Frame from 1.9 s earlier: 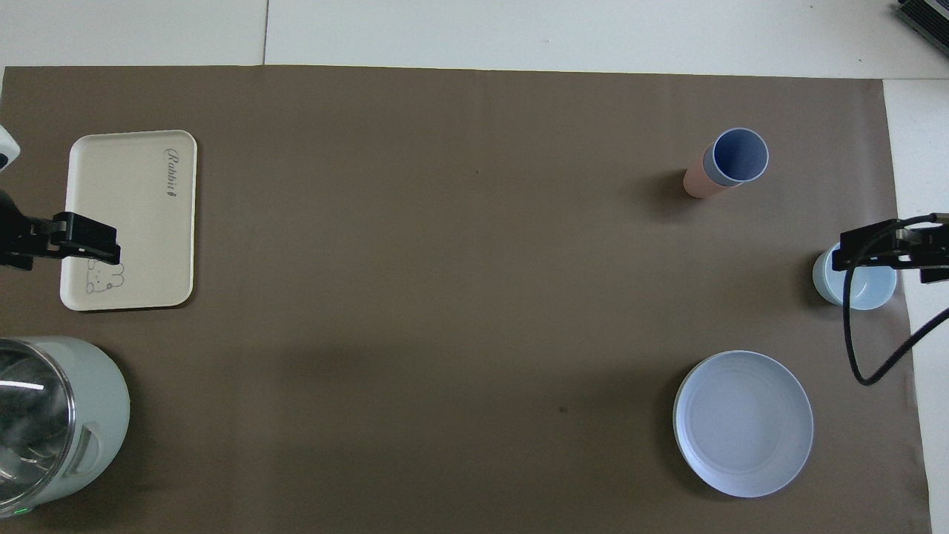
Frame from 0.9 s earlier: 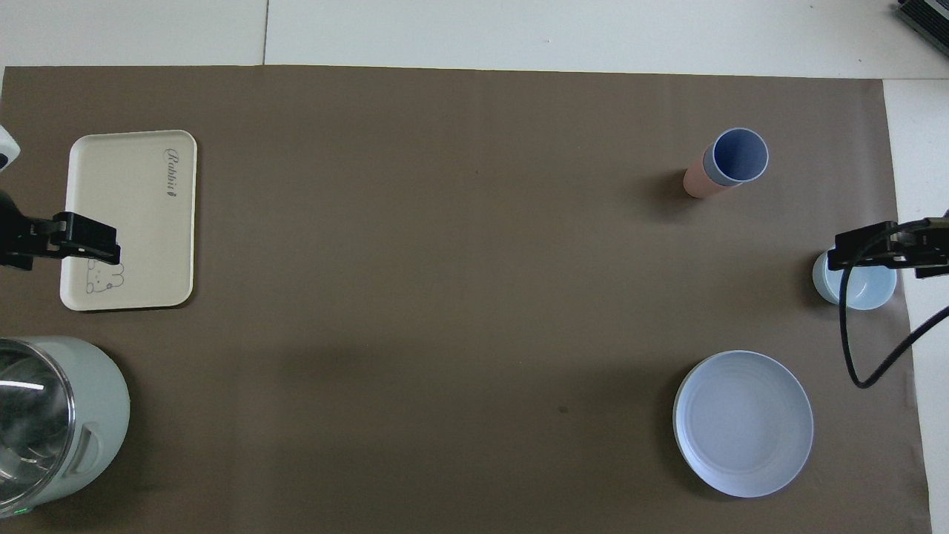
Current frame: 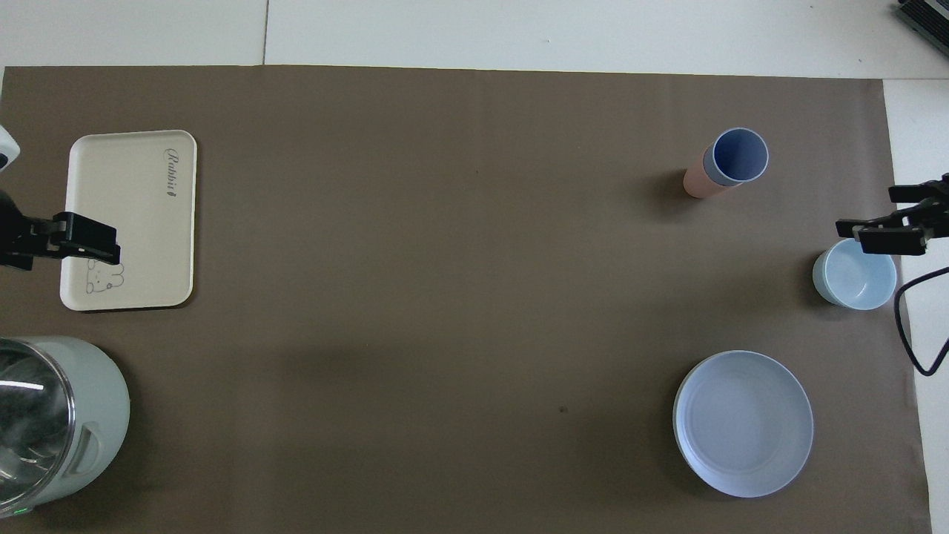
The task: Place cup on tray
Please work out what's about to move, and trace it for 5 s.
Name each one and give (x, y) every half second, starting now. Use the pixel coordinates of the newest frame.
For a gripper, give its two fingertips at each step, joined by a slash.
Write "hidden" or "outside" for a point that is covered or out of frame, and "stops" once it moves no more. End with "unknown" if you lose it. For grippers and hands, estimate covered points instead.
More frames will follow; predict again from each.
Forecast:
robot's right gripper: (894, 195)/(843, 226) (831, 179)/(801, 219) (775, 185)/(752, 225) (775, 165)/(750, 205) (762, 160)/(736, 198) (755, 154)/(728, 191) (744, 147)/(717, 184) (736, 148)/(709, 185) (722, 145)/(695, 182) (714, 146)/(687, 183) (711, 146)/(687, 179)

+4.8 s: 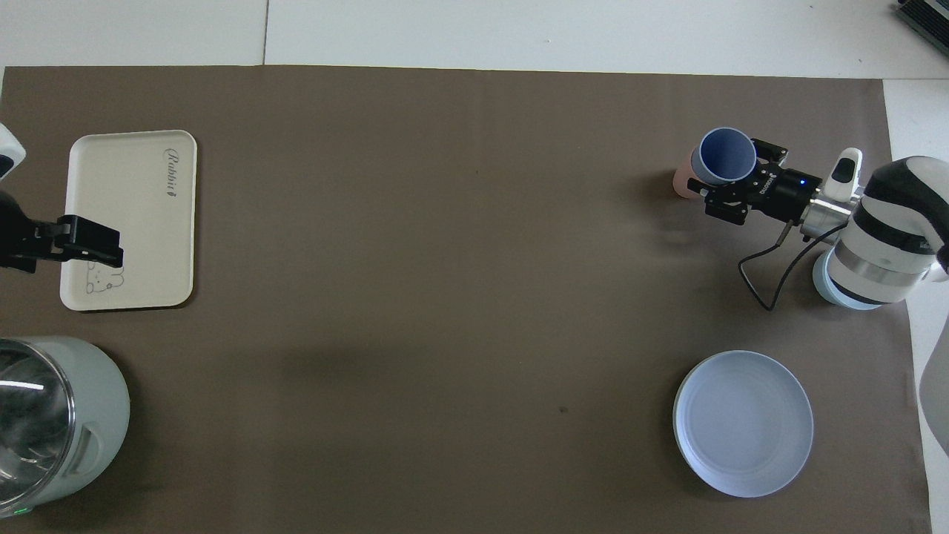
blue cup: (721, 159) (730, 150) (728, 145) (675, 156) (614, 185) (567, 218) (563, 226) (561, 229) (557, 230) (522, 213) (379, 174)
pink cup: (703, 172) (718, 162) (725, 158) (689, 179) (642, 211) (605, 242) (602, 245) (600, 247) (599, 250) (597, 246) (603, 231)
robot's left gripper: (114, 257)/(32, 263) (114, 256)/(32, 262) (131, 241)/(52, 246) (200, 162)/(154, 202) (379, 122)/(343, 174) (485, 173)/(439, 215) (548, 230)/(497, 259) (538, 247)/(517, 258) (520, 239)/(515, 242) (497, 219)/(493, 221) (333, 166)/(330, 168)
robot's right gripper: (711, 147)/(687, 180) (718, 138)/(693, 172) (737, 135)/(711, 177) (678, 146)/(649, 197) (616, 186)/(584, 241) (599, 204)/(571, 261) (594, 206)/(567, 264) (591, 212)/(565, 270) (590, 215)/(564, 273) (590, 208)/(564, 266) (596, 205)/(568, 263)

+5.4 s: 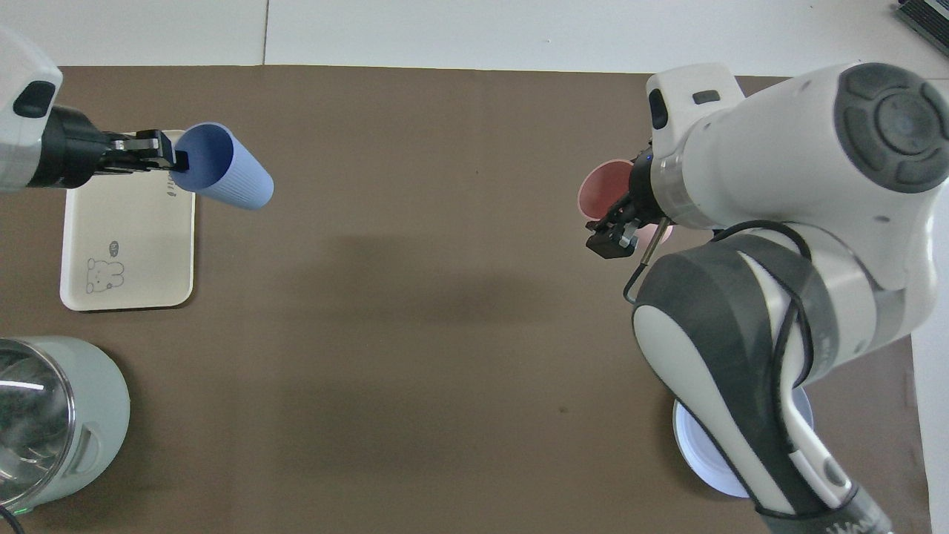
blue cup: (222, 166) (98, 187) (95, 192) (97, 202) (108, 208) stops
pink cup: (624, 203) (709, 144) (717, 140) (722, 154) (717, 175) stops
robot's left gripper: (186, 160)/(182, 160) (55, 179)/(51, 179) (54, 187)/(50, 187) (59, 199)/(56, 199) (70, 207)/(67, 208) (68, 208)/(60, 211) (59, 192)/(15, 207) (72, 178)/(9, 186) (96, 227)/(14, 227) (138, 253)/(57, 258) (117, 252)/(36, 261)
robot's right gripper: (627, 171)/(594, 226) (712, 124)/(678, 172) (721, 112)/(696, 157) (719, 132)/(696, 172) (721, 152)/(699, 192) (725, 150)/(699, 194) (724, 149)/(698, 194) (739, 136)/(712, 183) (786, 128)/(755, 178) (813, 169)/(762, 210) (898, 220)/(825, 231)

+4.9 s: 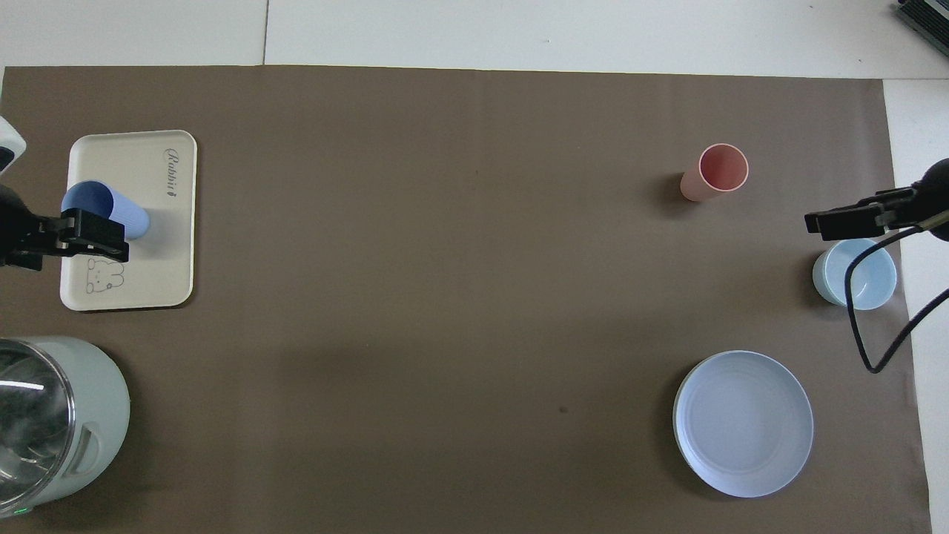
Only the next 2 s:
robot's right gripper: (880, 202)/(812, 222) (947, 260)/(865, 264) outside/(878, 268) outside/(867, 264) outside/(865, 264)

